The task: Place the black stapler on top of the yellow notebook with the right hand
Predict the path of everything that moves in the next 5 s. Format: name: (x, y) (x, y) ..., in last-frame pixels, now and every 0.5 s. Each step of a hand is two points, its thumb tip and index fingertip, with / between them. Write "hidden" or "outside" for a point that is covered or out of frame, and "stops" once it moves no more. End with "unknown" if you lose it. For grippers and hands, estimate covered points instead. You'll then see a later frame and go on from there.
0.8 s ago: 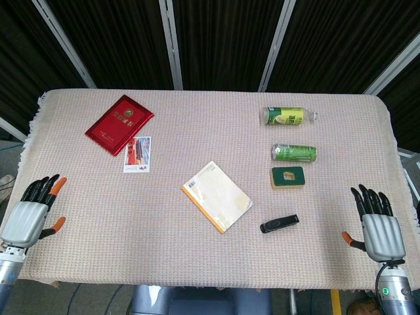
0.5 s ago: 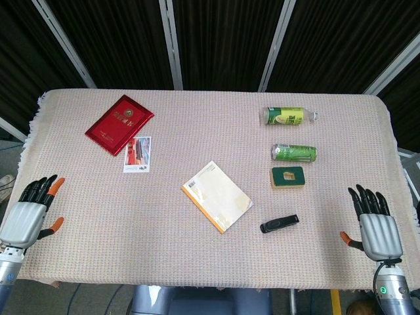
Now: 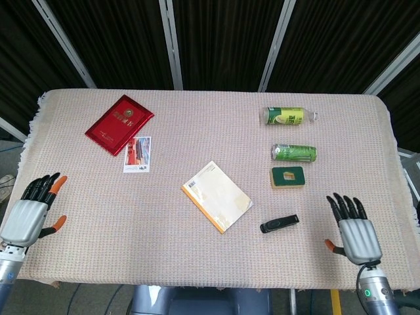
black stapler: (280, 224) (280, 224) (280, 224) (280, 225) (279, 227) (267, 226) (242, 223) (224, 215) (221, 208) (223, 203) (223, 203)
left hand: (65, 217)/(66, 177) (64, 217)/(64, 177) (62, 216)/(63, 176) (62, 215)/(62, 175) (62, 216)/(62, 175) (63, 217)/(64, 176) (63, 217)/(63, 177) (60, 215)/(60, 175) stops
right hand: (326, 240)/(327, 196) (280, 245)/(271, 211) (279, 239)/(272, 211) (278, 235)/(275, 214) (277, 234)/(275, 216) (265, 233)/(262, 215) (241, 230)/(235, 212) (223, 222)/(216, 204) (220, 214)/(213, 196) (221, 208)/(213, 185) (230, 208)/(217, 173)

